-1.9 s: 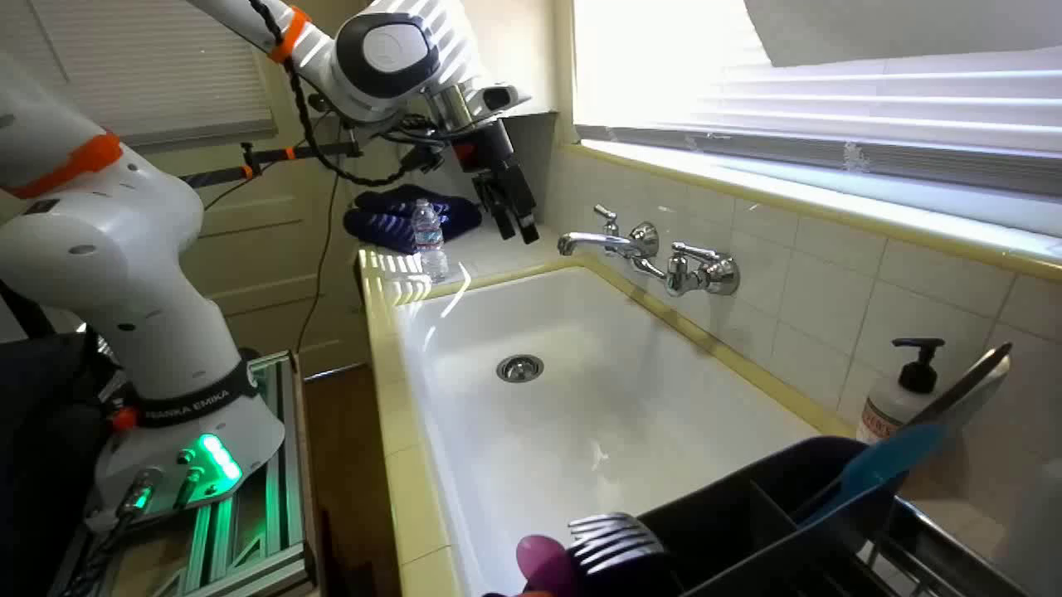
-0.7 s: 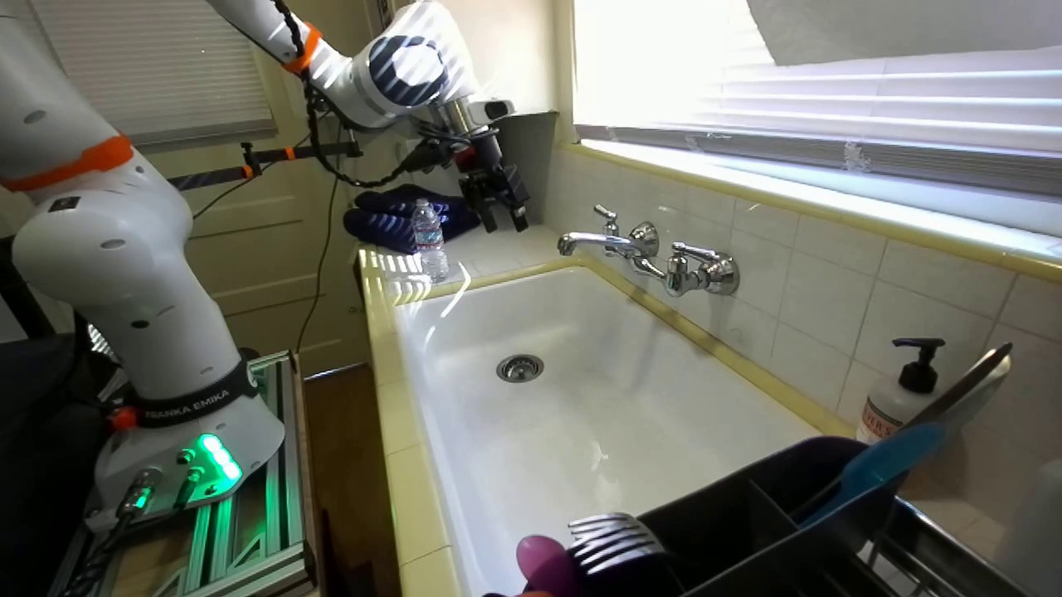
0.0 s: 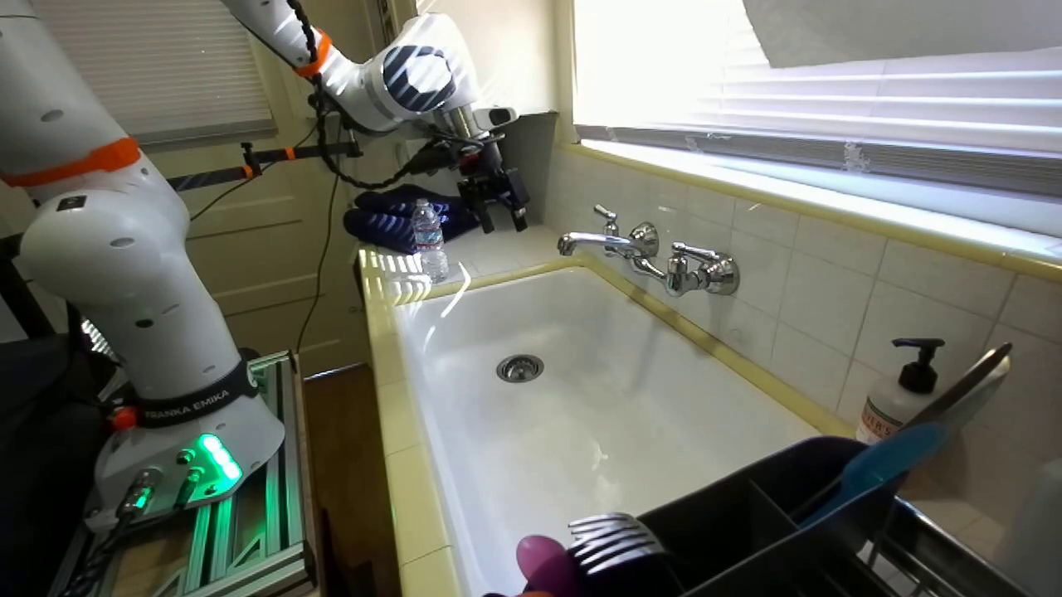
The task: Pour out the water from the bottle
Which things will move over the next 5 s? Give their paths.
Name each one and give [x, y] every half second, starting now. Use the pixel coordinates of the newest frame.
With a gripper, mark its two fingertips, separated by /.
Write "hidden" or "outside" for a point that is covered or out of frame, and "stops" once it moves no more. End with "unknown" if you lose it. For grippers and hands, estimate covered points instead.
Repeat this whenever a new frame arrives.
gripper: [522, 229]/[491, 232] [517, 237]/[484, 239] [501, 234]/[468, 234] [482, 239]/[450, 234] [474, 241]/[440, 237] [475, 240]/[441, 236] [472, 241]/[440, 236] [465, 248]/[433, 242] [463, 249]/[428, 245] stops

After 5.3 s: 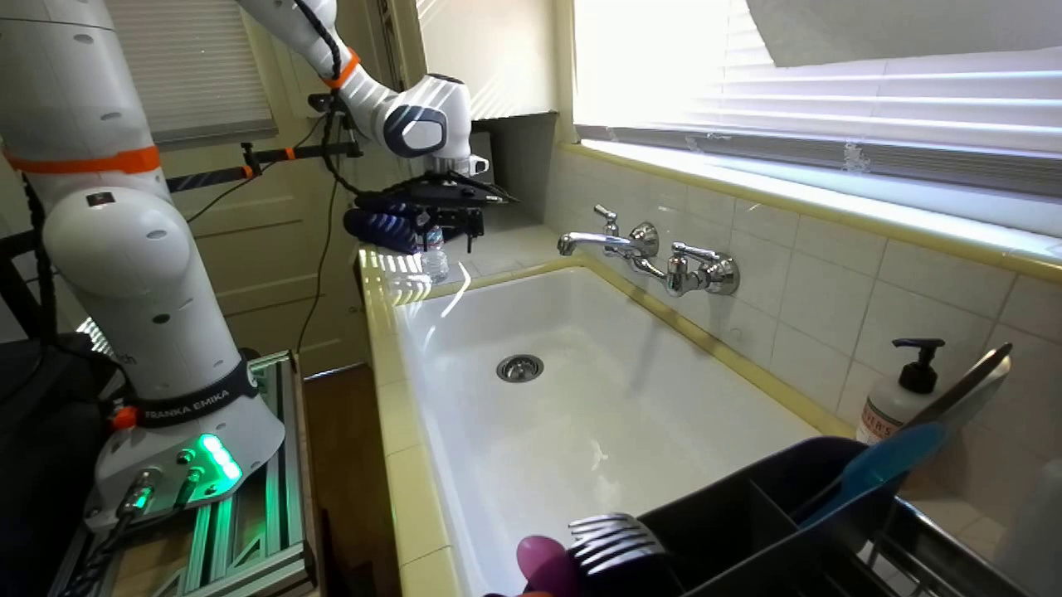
gripper: [468, 251]/[428, 250] [469, 252]/[430, 251] [467, 250]/[429, 250] [464, 243]/[427, 246] [459, 243]/[424, 247] [447, 247]/[413, 250] [438, 247]/[406, 250] [439, 249]/[410, 253] stops

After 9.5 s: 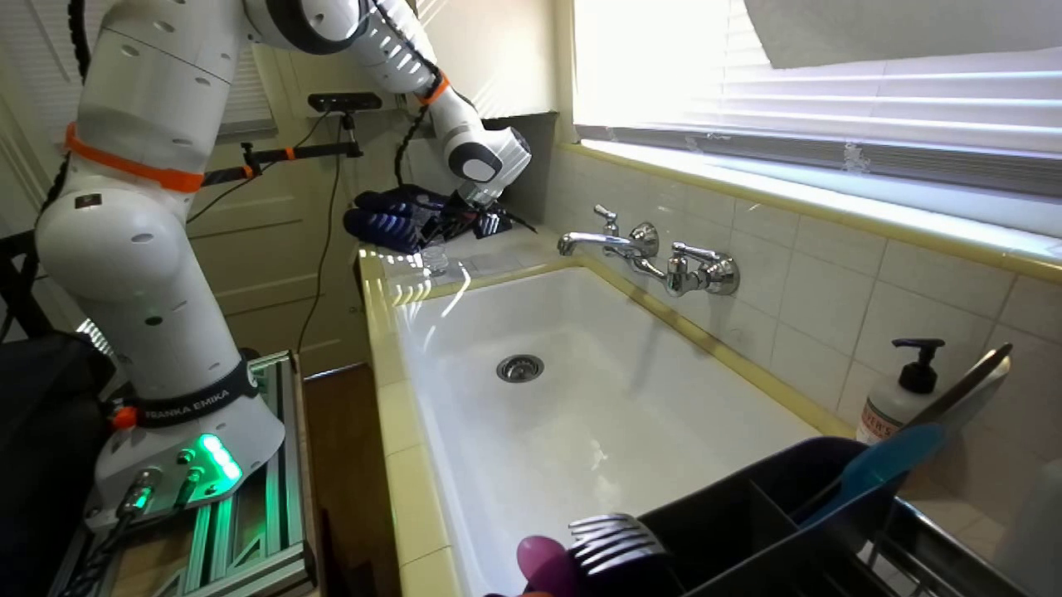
clear plastic water bottle: [430, 242] [431, 242] [432, 242] [434, 242] [438, 240] [444, 239] [453, 236] [455, 236] [456, 237] [460, 239] [469, 245]
gripper: [439, 242]/[422, 247] [433, 244]/[428, 246] [432, 246]/[430, 246] [435, 244]/[434, 244] [437, 242]/[436, 243] [444, 245]/[443, 246] [454, 242]/[452, 243] [458, 240]/[456, 241] [457, 242]/[455, 243] [458, 242]/[455, 243] [473, 243]/[470, 244]

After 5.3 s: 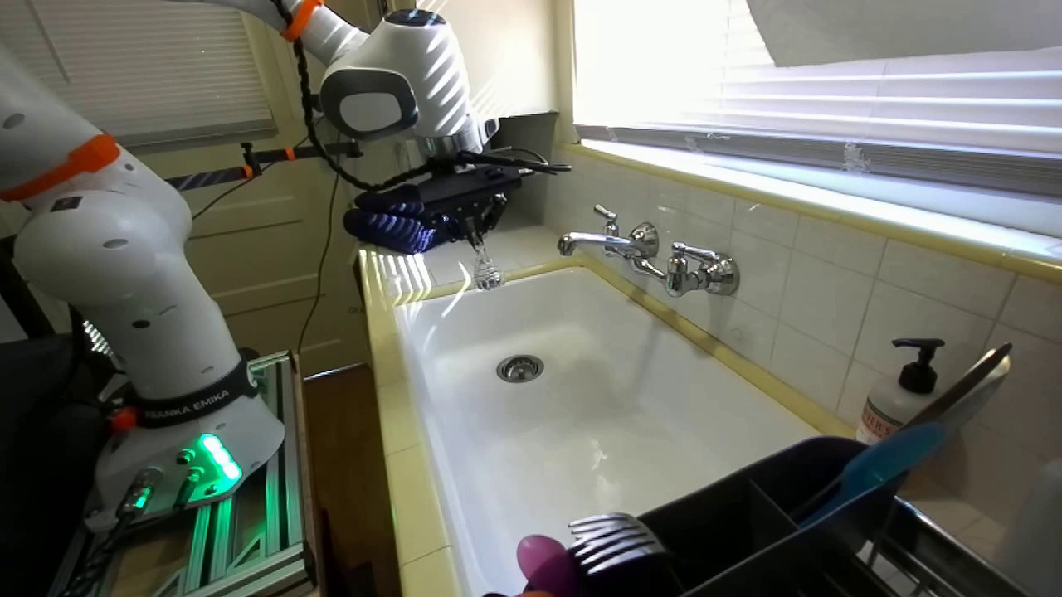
clear plastic water bottle: [476, 250] [473, 268] [468, 272] [469, 273] [480, 282] [494, 288] [501, 287] [509, 279] [518, 266] [522, 255] [524, 241]
gripper: [480, 250]/[477, 251] [475, 266]/[472, 267] [470, 268]/[467, 268] [470, 268]/[466, 268] [484, 274]/[480, 275] [497, 279]/[493, 280] [504, 280]/[499, 281] [511, 275]/[506, 275] [519, 264]/[514, 265] [524, 256]/[519, 257] [525, 247]/[520, 248]

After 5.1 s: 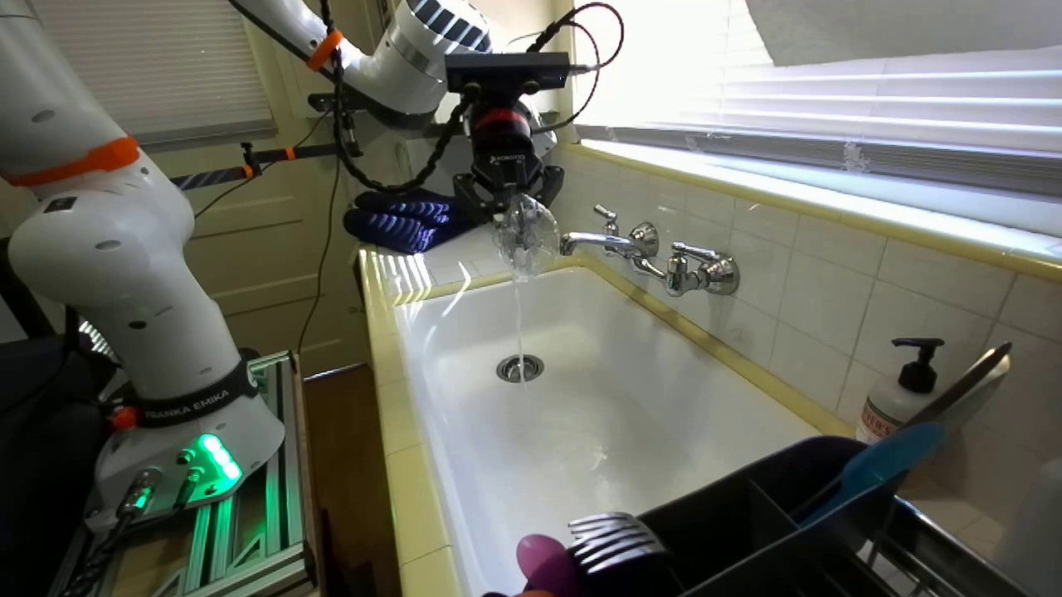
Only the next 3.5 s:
clear plastic water bottle: [524, 237] [520, 197] [518, 173] [517, 150] [518, 139] [532, 199] [546, 251] [556, 252]
gripper: [526, 241]/[521, 242] [522, 204]/[517, 205] [518, 173]/[512, 174] [517, 112]/[510, 113] [519, 158]/[513, 157] [530, 234]/[524, 234] [552, 264]/[547, 265] [559, 266]/[555, 267]

